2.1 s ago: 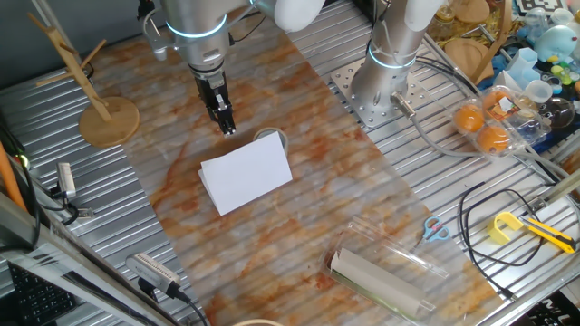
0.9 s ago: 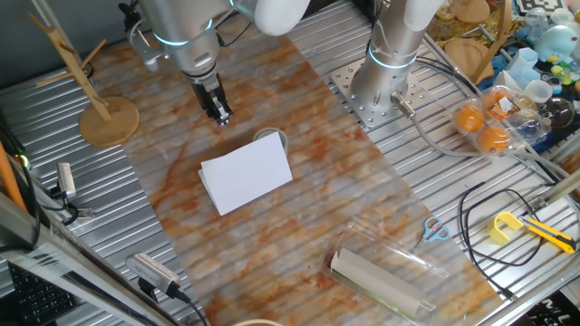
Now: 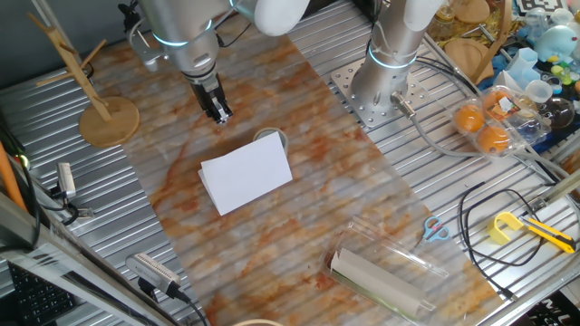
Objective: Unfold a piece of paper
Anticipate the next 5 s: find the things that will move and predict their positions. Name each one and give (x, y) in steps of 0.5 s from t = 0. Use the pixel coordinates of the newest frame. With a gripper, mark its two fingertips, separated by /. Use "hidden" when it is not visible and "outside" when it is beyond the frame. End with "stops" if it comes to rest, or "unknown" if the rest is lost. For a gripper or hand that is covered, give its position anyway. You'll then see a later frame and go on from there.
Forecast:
gripper: (220, 122)/(220, 122) (219, 124)/(219, 124) (219, 125)/(219, 125) (218, 125)/(218, 125) (218, 126)/(218, 126) (217, 126)/(217, 126) (219, 129)/(219, 129) (219, 138)/(219, 138) (225, 153)/(222, 146) (226, 156)/(224, 150) (229, 159)/(226, 153)

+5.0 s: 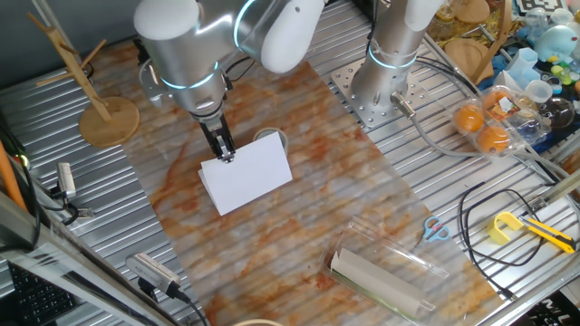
gripper: (228, 160)/(226, 154) (229, 160)/(227, 154) (228, 157)/(228, 157) (230, 159)/(230, 159) (236, 167)/(236, 167) (239, 171)/(239, 171) (241, 178)/(241, 178) (240, 181)/(240, 181) stops

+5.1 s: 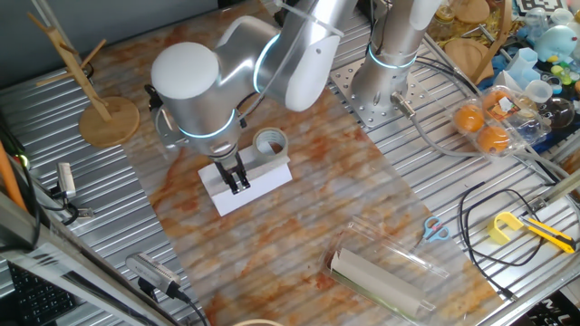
white sheet of paper: (246, 178) (246, 178) (246, 179) (249, 180) (255, 186) (256, 187) (258, 188) (259, 189) stops
gripper: (239, 185)/(239, 185) (239, 185)/(239, 185) (239, 185)/(239, 185) (249, 199)/(249, 199) (264, 218)/(264, 218) (269, 222)/(269, 222) (269, 223)/(269, 223) (268, 222)/(268, 222) (275, 234)/(275, 234) stops

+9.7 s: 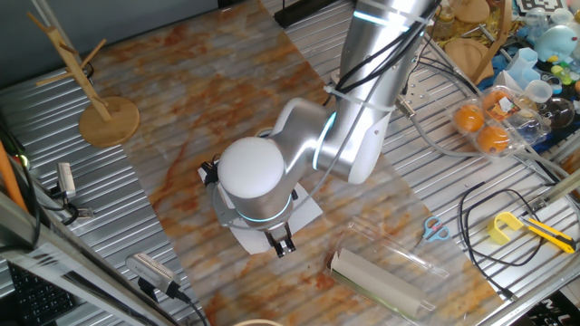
gripper: (282, 245)/(279, 238) (282, 245)/(279, 239) (283, 245)/(279, 238) (284, 248)/(279, 238) (284, 248)/(279, 237) (284, 248)/(279, 237) (284, 248)/(279, 237) (284, 248)/(279, 237) (288, 238)/(281, 224) (290, 234)/(282, 221) (290, 232)/(283, 218)

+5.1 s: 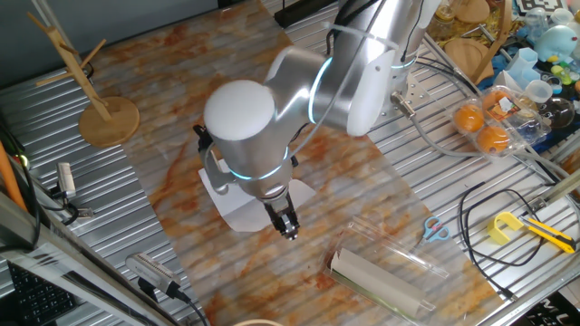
gripper: (290, 233)/(283, 219) (290, 227)/(282, 213) (281, 212)/(277, 206) (284, 211)/(280, 205) (288, 216)/(284, 210) (290, 219)/(286, 213) (290, 224)/(286, 218) (288, 229)/(285, 222) (286, 231)/(282, 225) (283, 235)/(280, 228) (281, 236)/(277, 230)

